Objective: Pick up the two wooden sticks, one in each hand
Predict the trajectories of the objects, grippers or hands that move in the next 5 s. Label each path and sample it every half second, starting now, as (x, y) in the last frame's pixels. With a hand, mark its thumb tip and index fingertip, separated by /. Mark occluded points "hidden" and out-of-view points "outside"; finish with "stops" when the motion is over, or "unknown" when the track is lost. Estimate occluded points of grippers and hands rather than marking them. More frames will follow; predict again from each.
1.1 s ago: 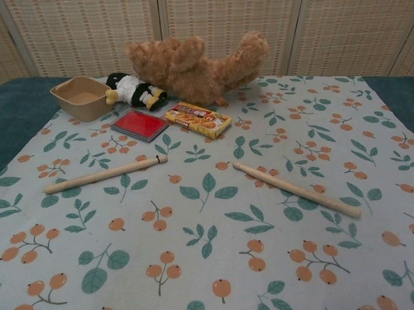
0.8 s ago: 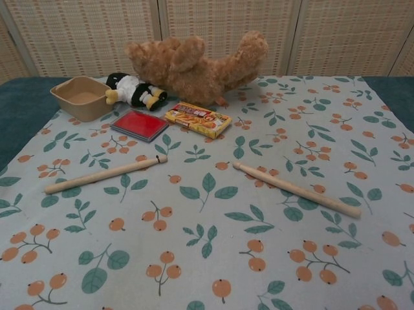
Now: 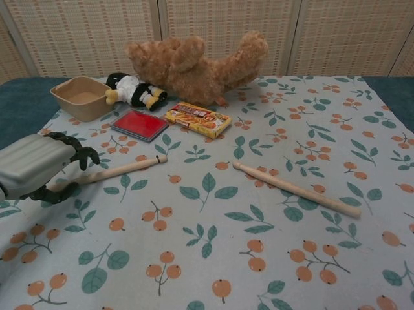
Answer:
wooden drumstick with black band: (105, 174) (105, 174) (105, 176) (94, 160) (78, 141) (70, 138) (70, 139) (67, 138) (66, 138) (65, 138) (92, 123)
plain wooden drumstick: (297, 189) (297, 189) (297, 189) (297, 189) (297, 189) (297, 188) (297, 185) (295, 187) (296, 190) (298, 181) (257, 144)
left robot hand: (76, 185)/(97, 162) (74, 188)/(90, 171) (74, 187)/(83, 175) (63, 175)/(72, 161) (44, 160)/(54, 144) (37, 156)/(47, 141) (37, 156)/(47, 141) (36, 155)/(46, 140) (35, 155)/(44, 140) (35, 155)/(45, 140) (61, 149)/(69, 133)
right robot hand: outside outside outside outside (397, 186)/(371, 135) (356, 203)/(331, 162) (344, 205)/(321, 170) (330, 206)/(319, 188) (332, 207)/(325, 192) (334, 198)/(328, 184) (306, 170)/(299, 153)

